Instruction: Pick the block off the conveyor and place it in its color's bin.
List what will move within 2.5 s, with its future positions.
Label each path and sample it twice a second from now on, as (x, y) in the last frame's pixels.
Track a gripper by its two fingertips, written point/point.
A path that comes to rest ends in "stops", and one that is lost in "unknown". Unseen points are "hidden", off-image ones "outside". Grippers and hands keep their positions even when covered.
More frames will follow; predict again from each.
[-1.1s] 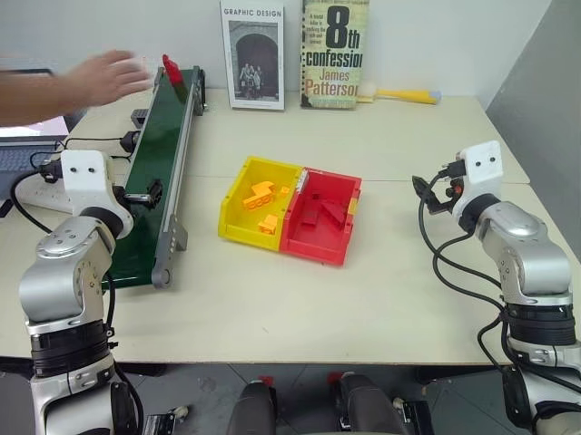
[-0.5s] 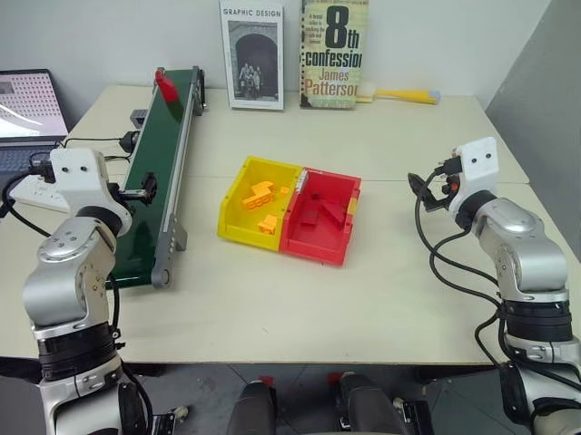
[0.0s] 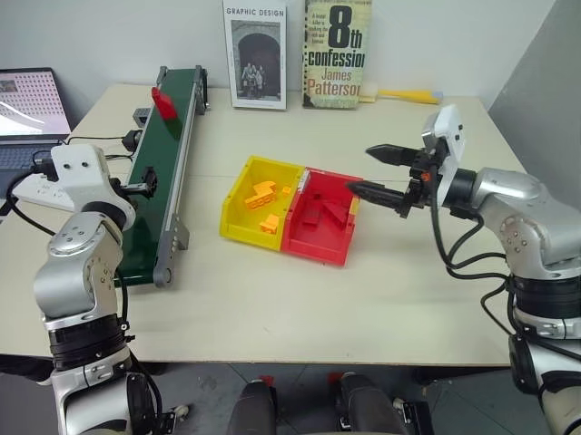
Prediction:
red toy block: (163, 103) (157, 124) (149, 147) (141, 172) (145, 184) (228, 160)
left gripper: (99, 170)/(151, 168) (101, 167)/(152, 164) (107, 167)/(156, 164) (116, 175)/(156, 171) (137, 185)/(158, 180) (224, 160)/(249, 165)
right gripper: (345, 185)/(365, 150) (332, 194)/(345, 154) (328, 196)/(342, 153) (328, 196)/(342, 154) (334, 198)/(348, 156) (361, 217)/(379, 174)

